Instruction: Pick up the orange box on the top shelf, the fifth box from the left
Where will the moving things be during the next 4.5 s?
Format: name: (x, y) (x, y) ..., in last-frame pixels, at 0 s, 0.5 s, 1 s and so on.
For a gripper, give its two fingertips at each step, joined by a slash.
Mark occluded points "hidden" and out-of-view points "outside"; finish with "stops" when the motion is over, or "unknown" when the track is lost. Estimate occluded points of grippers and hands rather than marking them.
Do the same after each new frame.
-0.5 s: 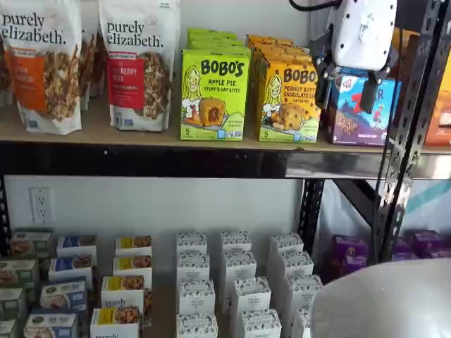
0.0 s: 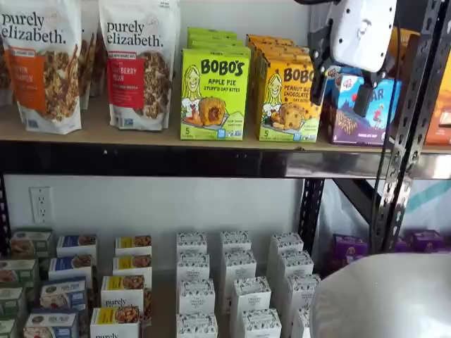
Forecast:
white gripper with black fingers: (316, 104)/(360, 115) (308, 102)/(351, 112) (299, 101)/(341, 108) (292, 97)/(333, 104) (291, 88)/(330, 95) (290, 88)/(329, 94) (290, 82)/(329, 87) (287, 77)/(326, 79) stops

